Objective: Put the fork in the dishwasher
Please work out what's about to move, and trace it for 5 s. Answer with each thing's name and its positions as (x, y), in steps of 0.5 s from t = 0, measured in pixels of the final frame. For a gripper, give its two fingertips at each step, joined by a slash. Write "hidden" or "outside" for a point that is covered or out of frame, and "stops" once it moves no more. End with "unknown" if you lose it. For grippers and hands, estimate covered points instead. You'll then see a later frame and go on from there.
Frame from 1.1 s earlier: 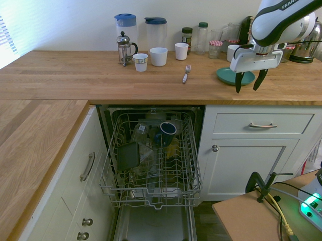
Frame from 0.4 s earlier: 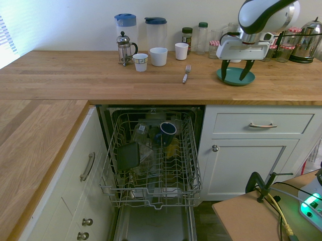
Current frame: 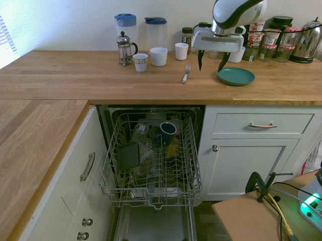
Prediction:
white-handled fork: (187, 74) (187, 74) (187, 74) (187, 74) (187, 74) (187, 74) (189, 73) (196, 69) (192, 74) (186, 89) (176, 107)
robot gripper: (200, 71)/(218, 72) (180, 69)/(197, 72) (180, 71)/(196, 73) (180, 74)/(195, 77) (180, 75)/(193, 78) (182, 76)/(190, 77) (188, 74)/(191, 74) (195, 70)/(197, 71) (191, 75)/(194, 75) (184, 89)/(188, 89) (175, 107)/(178, 107)

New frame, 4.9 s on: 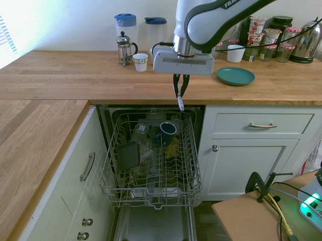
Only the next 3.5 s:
white-handled fork: (179, 97) (169, 133) (174, 155) (174, 161) (175, 165) (175, 173) (170, 176) (167, 177)
robot gripper: (178, 97)/(181, 98) (167, 133)/(171, 133) (171, 154)/(176, 154) (172, 160)/(176, 160) (172, 164)/(177, 164) (167, 165)/(183, 165) (172, 158)/(192, 158) (176, 153)/(197, 153)

